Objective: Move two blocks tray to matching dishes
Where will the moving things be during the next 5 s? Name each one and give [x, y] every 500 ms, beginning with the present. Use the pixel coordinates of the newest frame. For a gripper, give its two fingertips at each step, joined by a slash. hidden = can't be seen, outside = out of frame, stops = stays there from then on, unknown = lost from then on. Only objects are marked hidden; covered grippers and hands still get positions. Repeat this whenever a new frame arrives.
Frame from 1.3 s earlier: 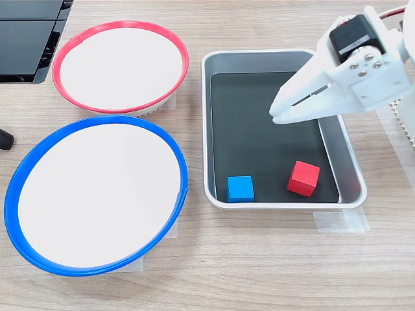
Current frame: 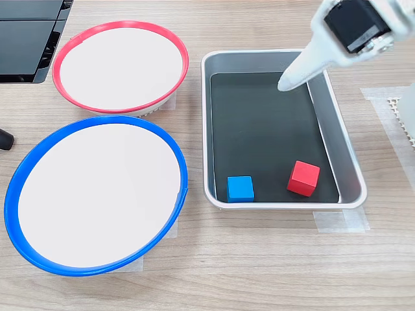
red cube: [303, 178] [303, 176] [304, 168] [178, 72] [123, 70] [106, 86] [106, 86] [106, 86] [106, 86] [106, 86] hidden
blue cube: [241, 190] [241, 190] [241, 190] [241, 190] [241, 190] [241, 190] [241, 190] [241, 190] [248, 189] [175, 145] [96, 181]
gripper: [281, 89]/[281, 89] [308, 125]/[304, 152] [298, 163]/[296, 188] [193, 76]/[188, 82] [141, 48]/[129, 60] [180, 58]/[179, 59] [243, 138]/[219, 142] [266, 180]/[236, 181] [249, 191]/[223, 192] [210, 165]/[197, 164] [112, 158]/[78, 154]

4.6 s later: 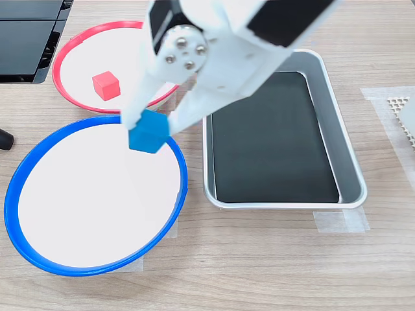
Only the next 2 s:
blue cube: [148, 131] [82, 193] stops
gripper: [170, 140]/[156, 137] [105, 155]/[47, 149] outside [267, 97]/[267, 97] [278, 102]/[277, 102]

